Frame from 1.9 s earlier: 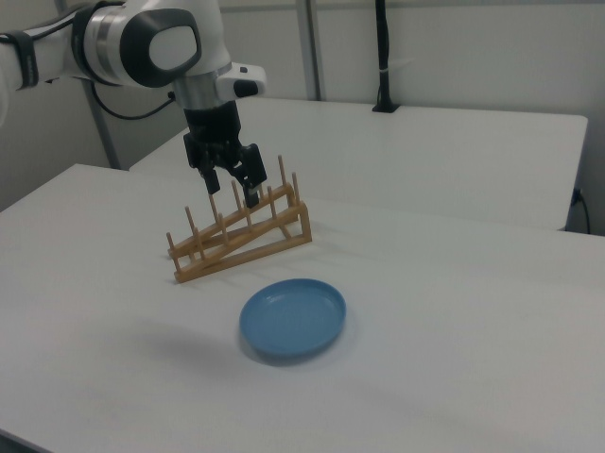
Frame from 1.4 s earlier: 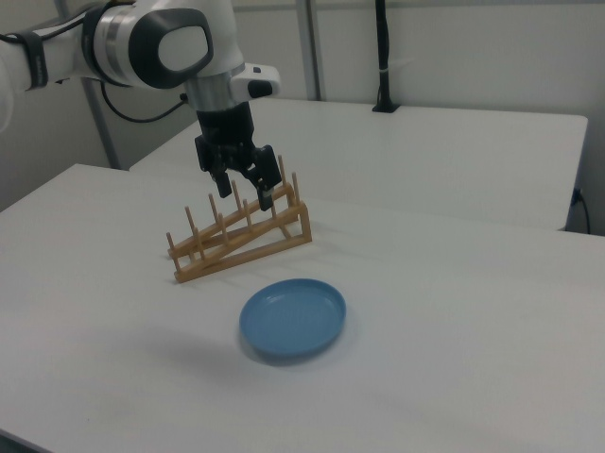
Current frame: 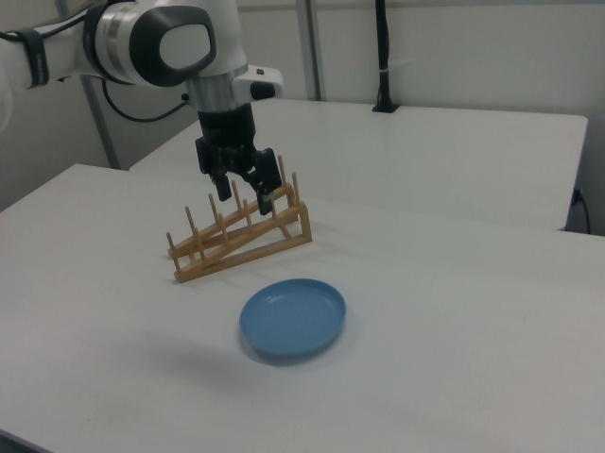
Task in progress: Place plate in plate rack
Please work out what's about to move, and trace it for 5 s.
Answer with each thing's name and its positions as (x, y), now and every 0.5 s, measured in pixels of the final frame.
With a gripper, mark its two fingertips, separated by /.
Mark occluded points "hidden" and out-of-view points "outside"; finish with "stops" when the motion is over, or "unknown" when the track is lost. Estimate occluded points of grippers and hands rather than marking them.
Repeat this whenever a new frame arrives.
black two-finger gripper: (225, 199)/(266, 213) (223, 200)/(264, 214) (221, 202)/(261, 215) (225, 202)/(266, 216) (230, 203)/(272, 216) (252, 227)/(292, 240) (283, 266)/(322, 278) (315, 305)/(352, 317) (330, 322)/(359, 331) (334, 322)/(354, 329) (337, 316)/(351, 322)

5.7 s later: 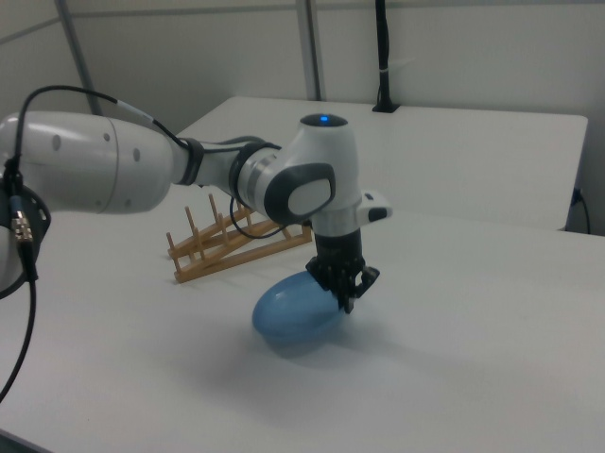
blue plate: (300, 308) (290, 241) (280, 174) (260, 155) (235, 163) (210, 171) (204, 178) (202, 184) (206, 186) (207, 194) (207, 204)
black two-finger gripper: (342, 308)/(348, 311) (326, 228)/(331, 230) (309, 149)/(315, 148) (283, 124)/(289, 122) (252, 129)/(257, 126) (220, 134)/(225, 130) (211, 140)/(216, 137) (209, 145)/(214, 143) (211, 146)/(217, 143) (198, 146)/(212, 139) (182, 145)/(205, 136)

